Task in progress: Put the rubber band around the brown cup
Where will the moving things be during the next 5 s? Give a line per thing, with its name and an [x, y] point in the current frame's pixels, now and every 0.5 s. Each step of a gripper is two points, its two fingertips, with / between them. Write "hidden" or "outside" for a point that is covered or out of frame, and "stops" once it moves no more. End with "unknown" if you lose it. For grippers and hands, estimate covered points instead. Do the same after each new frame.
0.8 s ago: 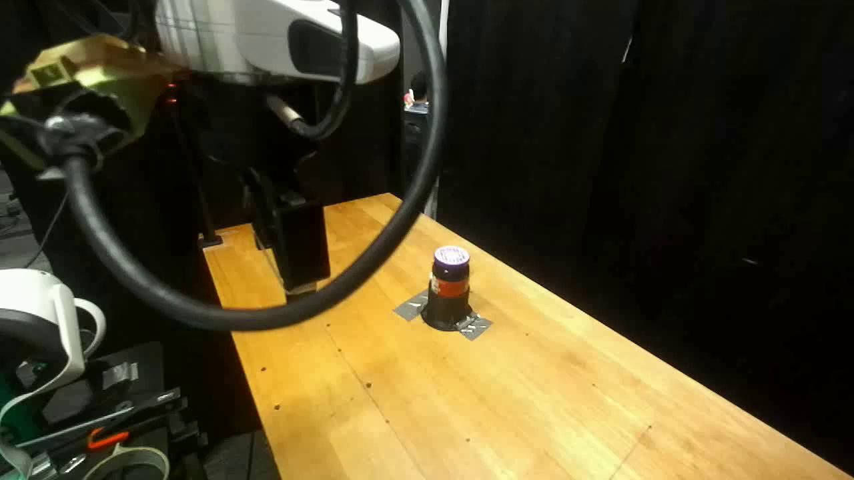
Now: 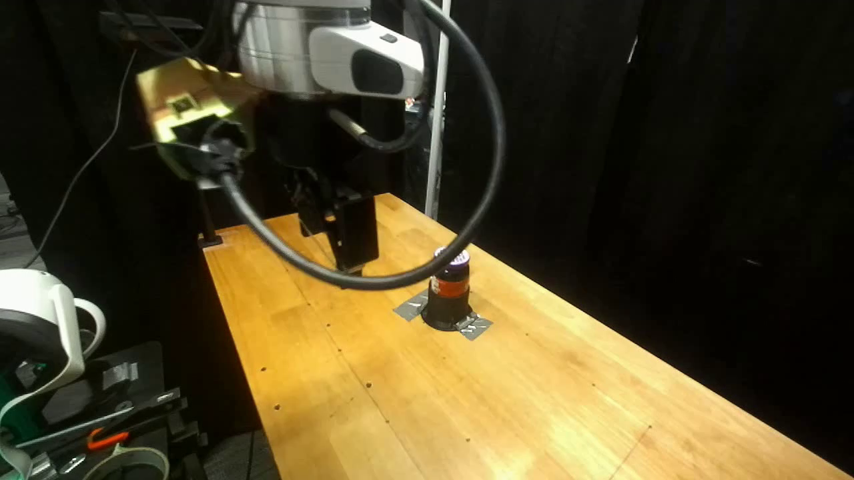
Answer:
rubber band: [330, 253] [383, 247] [437, 241] [463, 243] [465, 248] [458, 255] [451, 262] [446, 268] [442, 275] stops
gripper: [348, 286]/[312, 238] [418, 256]/[381, 225] [459, 254]/[426, 232] [482, 251]/[450, 234] [488, 264]/[455, 249] [473, 270]/[441, 256] [465, 276]/[432, 261] [463, 280]/[429, 264] [459, 287]/[423, 271] [453, 292]/[418, 275] [438, 291]/[423, 284]

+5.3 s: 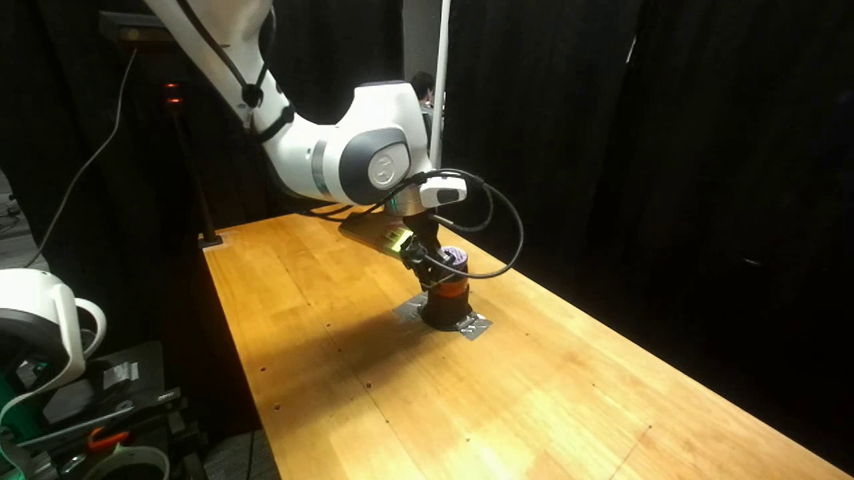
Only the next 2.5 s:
gripper: [433, 290]/[426, 287] [438, 281]/[430, 277] [413, 287]/[406, 283] [400, 277]/[394, 273] [392, 277]/[387, 273] [399, 276]/[393, 272]

